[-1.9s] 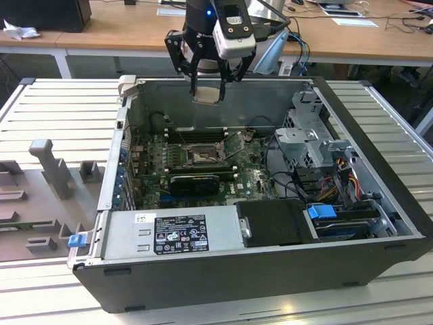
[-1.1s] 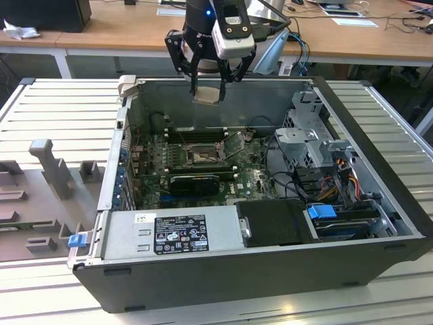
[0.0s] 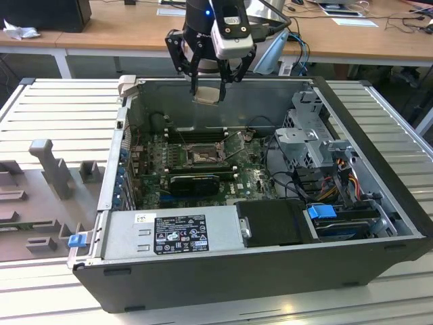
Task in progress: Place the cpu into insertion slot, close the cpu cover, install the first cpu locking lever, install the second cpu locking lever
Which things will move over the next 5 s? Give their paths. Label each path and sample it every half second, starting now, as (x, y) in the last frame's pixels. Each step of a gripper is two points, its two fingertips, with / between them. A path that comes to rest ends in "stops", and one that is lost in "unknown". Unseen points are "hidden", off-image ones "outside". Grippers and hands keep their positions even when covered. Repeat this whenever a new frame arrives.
gripper: (220, 98)/(196, 94) (220, 98)/(197, 94) (220, 99)/(197, 94) (220, 99)/(197, 94) (221, 99)/(197, 94) (221, 100)/(198, 94) (221, 101)/(199, 94) (221, 103)/(199, 95) (221, 104)/(200, 97) stops

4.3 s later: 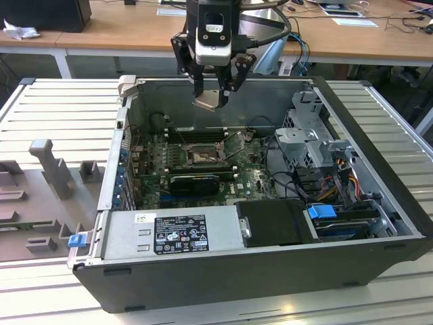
square silver CPU: (208, 100) (209, 101) (209, 102) (210, 103) (210, 106) (210, 107) stops
gripper: (221, 105)/(200, 97) (221, 106)/(202, 97) (221, 108)/(203, 98) (221, 110)/(205, 99) (221, 113)/(205, 102) (221, 114)/(205, 103) stops

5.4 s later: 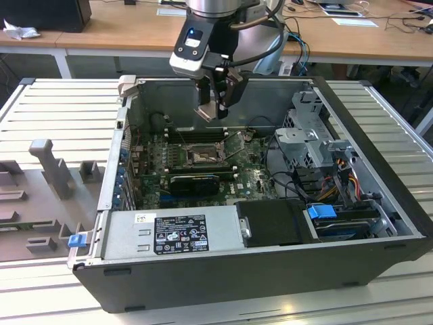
square silver CPU: (210, 110) (210, 111) (210, 112) (210, 113) (210, 114) (210, 117) (210, 120) (210, 123) (210, 127) (210, 131) (210, 134)
gripper: (220, 118)/(206, 106) (220, 118)/(206, 106) (220, 119)/(206, 107) (220, 120)/(207, 107) (220, 121)/(208, 108) (219, 123)/(209, 110) (218, 127)/(210, 113) (216, 132)/(210, 117) (215, 135)/(211, 120) (214, 139)/(211, 124) (213, 142)/(210, 128)

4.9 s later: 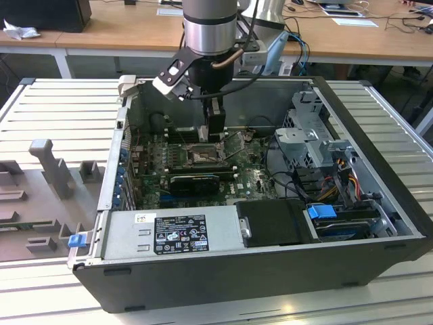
square silver CPU: (210, 134) (209, 136) (208, 138) (206, 141) (205, 144) (204, 147) (204, 150) (204, 151) stops
gripper: (213, 142)/(210, 127) (213, 144)/(210, 130) (211, 146)/(208, 132) (209, 149)/(207, 135) (208, 152)/(206, 138) (206, 155)/(204, 141) (205, 157)/(204, 143) (205, 160)/(204, 146) stops

